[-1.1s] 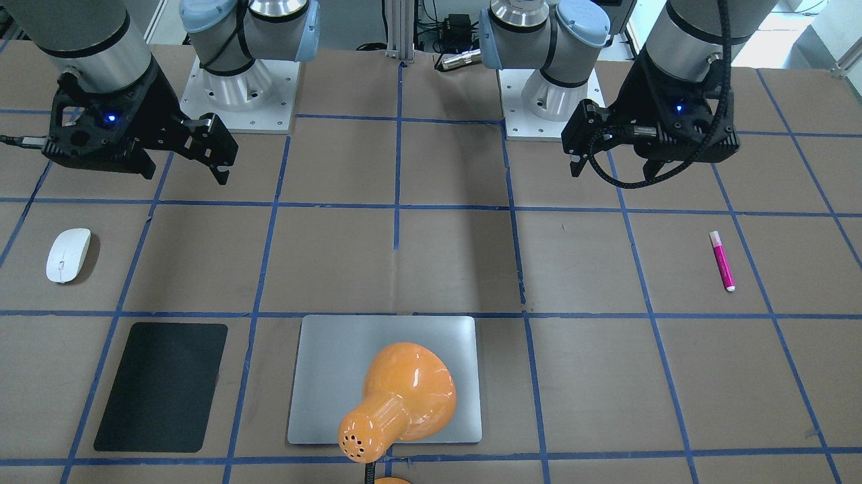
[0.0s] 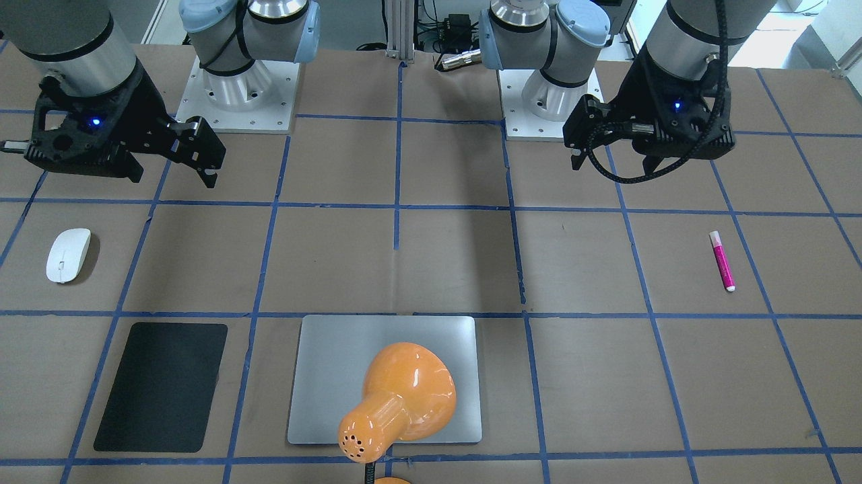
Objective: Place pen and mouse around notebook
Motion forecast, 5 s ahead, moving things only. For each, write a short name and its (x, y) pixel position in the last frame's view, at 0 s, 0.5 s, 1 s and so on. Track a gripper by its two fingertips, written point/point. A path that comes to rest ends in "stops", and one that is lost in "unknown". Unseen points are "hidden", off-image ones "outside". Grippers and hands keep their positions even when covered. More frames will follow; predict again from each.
white computer mouse: (69, 255) (69, 255) (69, 255) (69, 255) (69, 255) (69, 255) (69, 255) (67, 275) (66, 295) (102, 328) (145, 362)
pink pen with white cap: (722, 261) (722, 261) (722, 261) (722, 261) (722, 261) (722, 260) (719, 251) (670, 234) (621, 218) (546, 226) (466, 240)
robot's left gripper: (667, 186)/(606, 183) (733, 226)/(690, 223) (754, 255)/(710, 250) (753, 259)/(712, 256) (740, 260)/(702, 258) (723, 260)/(710, 260) (718, 251)/(710, 251) (671, 229)/(664, 231) (563, 208)/(557, 213) (467, 216)/(463, 223) (420, 242)/(418, 250)
robot's right gripper: (157, 189)/(89, 183) (40, 205)/outside (74, 242)/(22, 241) (85, 255)/(36, 255) (93, 260)/(45, 260) (95, 259)/(52, 258) (91, 259)/(61, 258) (83, 264)/(50, 264) (109, 333)/(72, 336) (176, 379)/(139, 381) (191, 383)/(157, 383)

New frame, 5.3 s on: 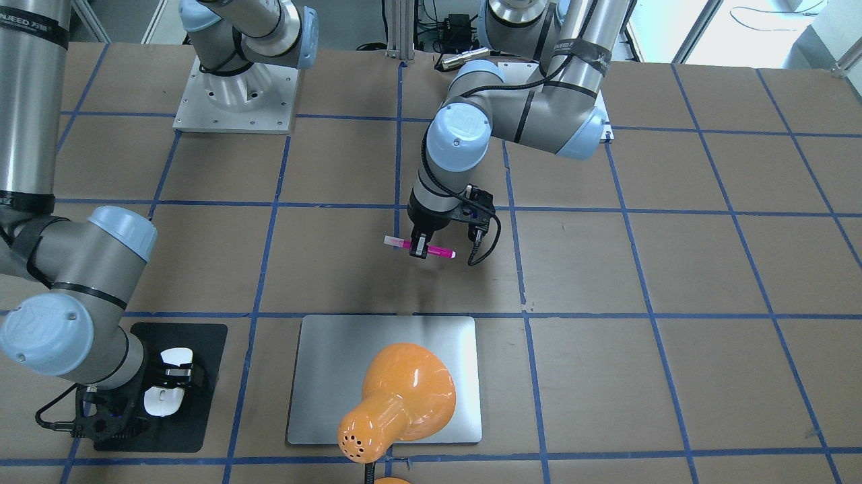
pink pen with white cap: (419, 247) (397, 263) stops
robot's left gripper: (401, 253)/(400, 261) (395, 260)/(394, 267) (397, 255)/(393, 273) (421, 245)/(403, 284) (511, 232)/(476, 262) (604, 203)/(553, 214) (609, 181)/(547, 179) (614, 182)/(550, 173) (633, 184)/(569, 179) stops
robot's right gripper: (190, 383)/(156, 382) (188, 382)/(154, 381) (187, 376)/(141, 374) (179, 320)/(126, 318) (206, 222)/(146, 222) (225, 182)/(156, 182) (229, 178)/(158, 177) (231, 164)/(161, 163) stops

